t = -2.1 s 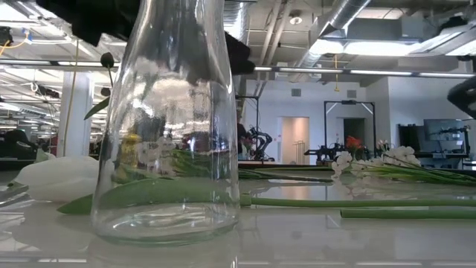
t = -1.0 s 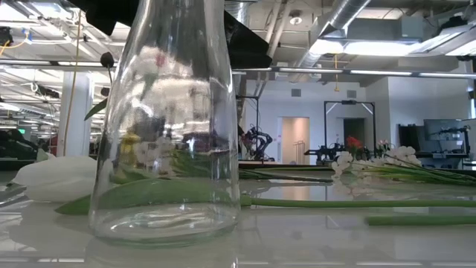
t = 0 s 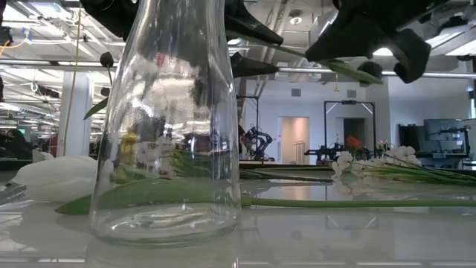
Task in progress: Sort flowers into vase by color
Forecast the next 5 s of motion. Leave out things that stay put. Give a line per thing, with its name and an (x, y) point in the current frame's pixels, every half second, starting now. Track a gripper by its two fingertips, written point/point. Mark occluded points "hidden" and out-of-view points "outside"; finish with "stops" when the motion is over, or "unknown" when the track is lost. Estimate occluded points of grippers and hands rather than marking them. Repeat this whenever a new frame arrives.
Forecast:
dark purple tulip: (309, 56) (296, 60) (273, 71) (259, 78) (283, 57) hidden hidden hidden hidden hidden hidden
robot's left gripper: (280, 71)/(285, 47) (279, 74)/(284, 55) (275, 81)/(276, 79) (276, 81)/(276, 81) (270, 69)/(270, 69) (207, 24)/(207, 24) (179, 24)/(179, 24) (152, 43)/(152, 43) (148, 59)/(148, 59) (147, 70)/(147, 70) (142, 76)/(142, 76)
robot's right gripper: (309, 56)/(309, 56) (293, 57)/(293, 56) (275, 72)/(275, 72) (274, 69)/(272, 65) (319, 89)/(306, 76) (370, 142)/(355, 133) (357, 143)/(346, 134) (357, 143)/(346, 134) (356, 143)/(345, 134) (354, 143)/(343, 135) (357, 146)/(345, 137)

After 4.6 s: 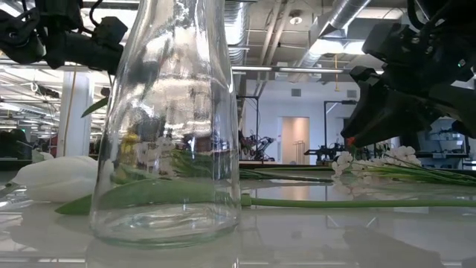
red tulip: (264, 168) (264, 168) (264, 168) (264, 168) (264, 168) (264, 168) (264, 168) (264, 168) (264, 168) (264, 168) (264, 155)
robot's left gripper: (147, 70)/(147, 70) (140, 77)/(140, 77) (136, 83)/(142, 85) (137, 81)/(148, 85) (143, 84)/(152, 85) (155, 79)/(157, 71) (159, 103)/(162, 93) (165, 118)/(168, 110) (167, 113)/(170, 104) stops
robot's right gripper: (354, 143)/(343, 135) (357, 147)/(346, 138) (357, 147)/(346, 138) (360, 121)/(348, 116) (347, 89)/(341, 90) (333, 111)/(334, 113) (313, 145)/(313, 144) (311, 180)/(311, 178) (309, 142)/(309, 142) (314, 171)/(313, 169) (320, 163)/(320, 163)

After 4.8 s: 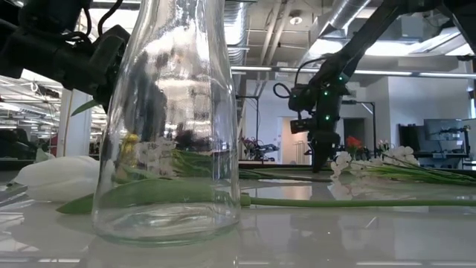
red tulip: (264, 168) (263, 135) (263, 102) (262, 69) (257, 72) (238, 76) (227, 78) hidden hidden hidden hidden
robot's left gripper: (169, 111)/(172, 104) (168, 115)/(174, 100) (176, 101)/(180, 74) (233, 85)/(238, 56) (247, 96)/(252, 70) (244, 99)/(247, 83) (247, 94)/(247, 94) (221, 23)/(221, 23) (177, 35)/(177, 35) (148, 51)/(148, 51) (144, 52)/(144, 52)
robot's right gripper: (319, 178)/(318, 176) (302, 117)/(302, 117) (282, 74)/(282, 74) (240, 66)/(240, 66) (245, 72)/(245, 72) (244, 73)/(243, 72) (252, 78)/(242, 64) (294, 80)/(284, 60) (332, 113)/(325, 102) (339, 132)/(331, 120) (336, 130)/(329, 118)

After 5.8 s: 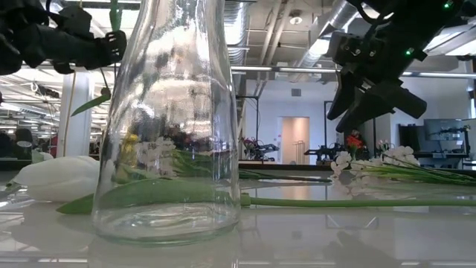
red tulip: (115, 33) (119, 47) (124, 65) (129, 78) (133, 79) (137, 80) (137, 80) hidden hidden hidden hidden
robot's left gripper: (121, 59)/(121, 59) (124, 65)/(124, 65) (123, 78)/(127, 78) (117, 81)/(130, 83) (119, 83)/(132, 84) (136, 97)/(142, 90) (148, 85)/(144, 67) (197, 107)/(197, 99) (213, 113)/(212, 107) (211, 119)/(212, 114) (210, 120)/(212, 116)
robot's right gripper: (338, 130)/(330, 118) (334, 128)/(327, 117) (336, 130)/(328, 119) (347, 136)/(336, 123) (344, 131)/(332, 122) (359, 120)/(345, 117) outside/(475, 149) outside outside (340, 88)/(340, 88) outside

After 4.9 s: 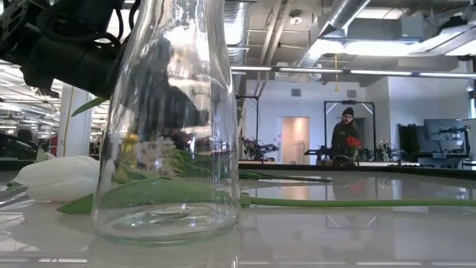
sprig of small white blossoms: hidden hidden (173, 7) (176, 63) (164, 63) stops
sprig of small white blossoms: (219, 167) (219, 167) (219, 167) (219, 167) (219, 167) (219, 167) (225, 162) (253, 135) (296, 31) hidden hidden
robot's left gripper: (210, 121)/(212, 117) (210, 121)/(212, 116) (210, 121)/(211, 117) (210, 122)/(211, 117) (209, 123)/(210, 119) (206, 130)/(207, 127) (206, 130)/(207, 127) (205, 132)/(206, 130) (204, 134)/(205, 131) (207, 129)/(208, 126) (207, 129)/(209, 125)
robot's right gripper: outside outside outside outside/(299, 17) (343, 45)/(330, 57) (255, 137)/(259, 140) (239, 175)/(244, 175) (281, 164)/(281, 164) (325, 54)/(325, 54) outside outside

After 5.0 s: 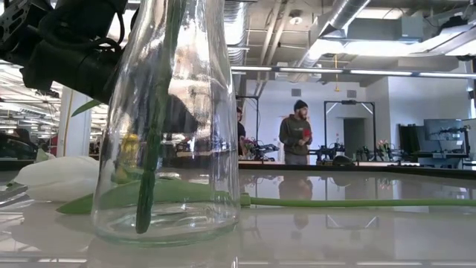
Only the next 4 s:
white tulip: (223, 194) (223, 194) (223, 194) (223, 194) (223, 194) (223, 194) (223, 194) (228, 193) (235, 191)
robot's left gripper: (207, 129)/(209, 125) (207, 129)/(209, 125) (207, 129)/(208, 124) (207, 129)/(208, 124) (207, 130)/(207, 125) (206, 133)/(207, 123) (145, 129)/(146, 113) (141, 112)/(142, 97) (132, 146)/(133, 138)
robot's right gripper: outside outside outside outside outside outside (385, 98)/(351, 110) (368, 209)/(331, 200) (395, 211)/(394, 211)

